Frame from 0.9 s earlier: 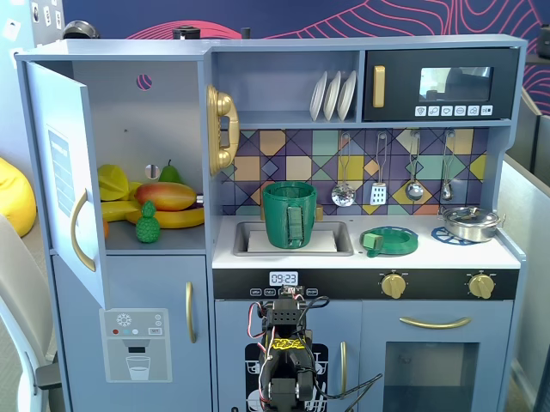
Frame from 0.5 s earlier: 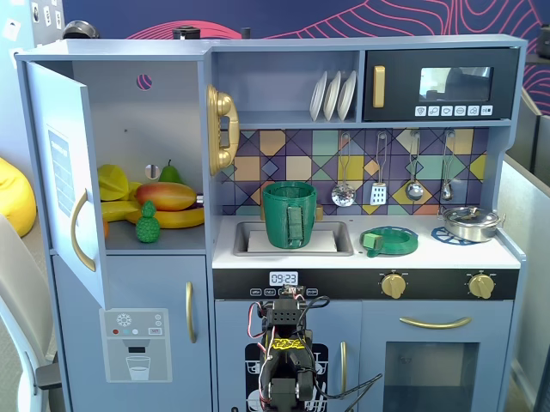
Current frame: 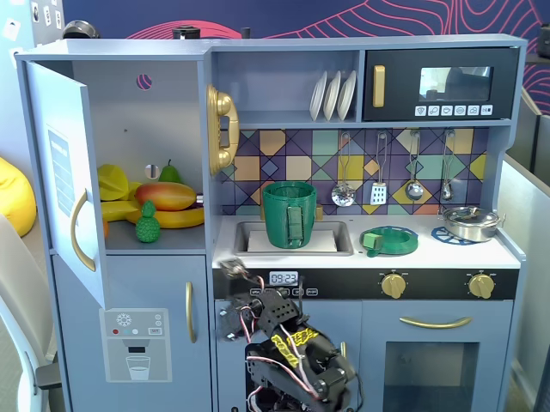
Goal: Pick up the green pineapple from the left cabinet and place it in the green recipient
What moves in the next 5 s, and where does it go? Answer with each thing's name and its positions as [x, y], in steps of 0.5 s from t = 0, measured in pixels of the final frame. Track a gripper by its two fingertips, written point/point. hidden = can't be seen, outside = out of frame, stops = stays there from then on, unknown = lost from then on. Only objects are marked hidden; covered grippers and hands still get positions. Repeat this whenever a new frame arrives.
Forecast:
green toy pineapple: [148, 223] [148, 223] [148, 223] [148, 223] [148, 223] [148, 223] [173, 218] hidden hidden hidden hidden
gripper: [227, 329]/[227, 329] [175, 257]/[179, 275] [178, 237]/[182, 273] [174, 218]/[178, 255] [166, 216]/[171, 252] [159, 214]/[162, 231] [164, 205]/[166, 212] [246, 197]/[248, 204] [289, 161]/[290, 168] [299, 167]/[303, 198] [299, 181]/[302, 216]

